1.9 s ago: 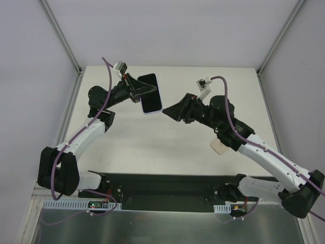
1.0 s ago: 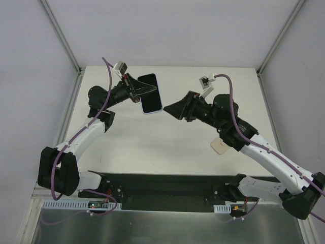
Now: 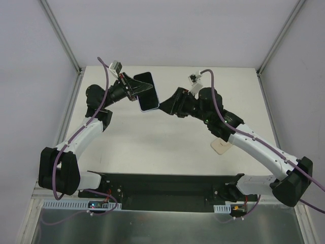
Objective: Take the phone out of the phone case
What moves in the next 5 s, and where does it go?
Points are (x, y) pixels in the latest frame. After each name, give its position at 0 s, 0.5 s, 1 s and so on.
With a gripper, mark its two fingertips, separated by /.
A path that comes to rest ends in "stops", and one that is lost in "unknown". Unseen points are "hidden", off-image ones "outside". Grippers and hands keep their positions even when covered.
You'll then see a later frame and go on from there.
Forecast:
teal phone with black screen: (146, 91) (143, 89) (140, 87) (136, 90) (145, 94) (176, 106) (183, 130) (177, 131) (167, 127) (171, 130) (177, 133)
lavender phone case: (146, 91) (143, 89) (140, 87) (136, 91) (145, 94) (177, 106) (183, 130) (177, 131) (168, 127) (172, 130) (178, 134)
robot's left gripper: (153, 86)/(152, 85) (150, 85)/(150, 84) (148, 83)/(148, 82) (143, 86)/(143, 85) (146, 92)/(146, 90) (152, 111)/(157, 103) (165, 132)/(175, 125) (162, 138)/(173, 133) (159, 140)/(170, 137) (156, 137)/(167, 135) (156, 136)/(167, 134)
robot's right gripper: (158, 105)/(165, 107) (151, 101)/(155, 104) (145, 100)/(148, 102) (144, 101)/(144, 102) (147, 105)/(147, 106) (180, 113)/(180, 113) (187, 135)/(188, 135) (180, 138)/(181, 138) (169, 135)/(170, 135) (169, 136)/(170, 136) (189, 141)/(190, 140)

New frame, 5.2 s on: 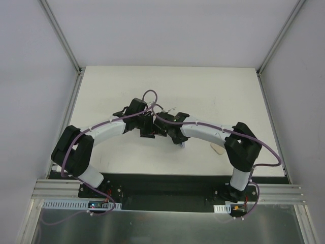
teal phone with black screen: (178, 134) (175, 133) (175, 133) (176, 133) (176, 133) (177, 133) (179, 133) (176, 130) (166, 118) (148, 110) (154, 104)
lavender phone case: (180, 134) (177, 134) (178, 134) (178, 134) (178, 134) (180, 134) (182, 133) (189, 132) (205, 129) (211, 115) (217, 106)
robot's left gripper: (156, 137)/(167, 135) (156, 141)/(167, 139) (160, 143)/(170, 140) (165, 144)/(173, 142) (170, 142)/(174, 141) (172, 142)/(177, 141) (178, 140)/(179, 140) (177, 137)/(178, 137) (166, 126)/(167, 126) (138, 118)/(139, 118) (154, 102)/(155, 103)
robot's right gripper: (183, 140)/(184, 140) (173, 141)/(173, 141) (175, 140)/(176, 140) (175, 140)/(176, 140) (176, 140)/(177, 140) (177, 140)/(178, 140) (180, 140)/(181, 140) (195, 140)/(196, 140) (211, 137)/(212, 137) (209, 123)/(210, 124) (214, 101)/(226, 110)

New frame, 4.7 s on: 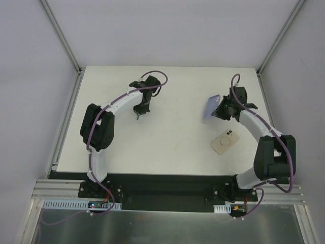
teal phone with black screen: (140, 108) (163, 101) (165, 102) stops
lavender phone case: (212, 107) (220, 106) stops
phone in beige case: (225, 142) (225, 142) (225, 142) (225, 142) (225, 142) (224, 141) (221, 142) (209, 144) (199, 144) (194, 144) (193, 140)
robot's left gripper: (139, 114)/(140, 114) (159, 105)/(160, 106) (161, 103)/(172, 106) (157, 118)/(171, 120) (156, 123)/(169, 124) (157, 123)/(170, 125) (152, 120)/(163, 119) (165, 123)/(174, 120) (179, 138)/(189, 131) (187, 142)/(196, 134) (192, 137)/(193, 136)
robot's right gripper: (214, 114)/(215, 114) (218, 108)/(232, 117) (225, 138)/(238, 150) (215, 136)/(227, 149) (215, 138)/(228, 148) (213, 138)/(226, 149) (213, 141)/(224, 149) (202, 146)/(213, 152) (192, 147)/(203, 151) (188, 148)/(200, 151) (188, 144)/(200, 147)

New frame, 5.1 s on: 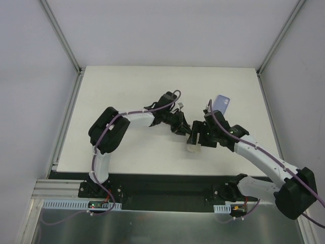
phone in beige case: (192, 139) (180, 138) (171, 128) (173, 127) hidden (183, 126) (174, 120) (171, 117) (169, 115) (169, 113) (169, 111)
robot's left gripper: (191, 135)/(192, 134) (178, 136)/(179, 135) (176, 135)/(177, 134) (175, 134)/(177, 133) (171, 132)/(186, 125) (168, 129)/(172, 119) (172, 128)/(173, 116) (173, 121)/(173, 116) (172, 118)/(172, 111) (172, 114)/(172, 113) (172, 113)/(172, 111)
robot's right gripper: (188, 142)/(201, 144) (179, 143)/(192, 137) (174, 148)/(183, 143) (178, 145)/(179, 145) (191, 144)/(193, 144) (186, 135)/(187, 135) (176, 127)/(177, 127) (175, 126)/(175, 127) (172, 125)/(173, 125) (172, 122)/(173, 124) (181, 125)/(188, 128)

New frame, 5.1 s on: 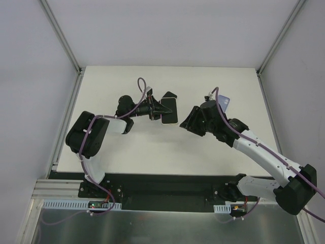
robot's right gripper: (181, 125)/(188, 128) (179, 121)/(186, 124) (179, 124)/(186, 126) (180, 125)/(186, 127) (177, 125)/(184, 127) (179, 125)/(186, 127) (182, 125)/(188, 126) (176, 123)/(182, 124) stops

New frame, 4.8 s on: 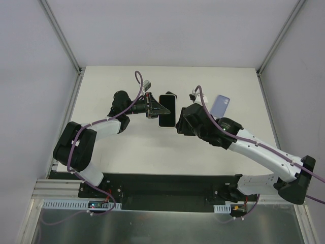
robot's right gripper: (177, 125)/(183, 126) (177, 126)/(183, 126) (177, 124)/(183, 124) (178, 122)/(184, 122) (175, 123)/(182, 123) (177, 123)/(183, 124) (176, 125)/(182, 125) (180, 135)/(185, 135) (180, 121)/(186, 123) (176, 122)/(182, 124) (176, 122)/(182, 123)

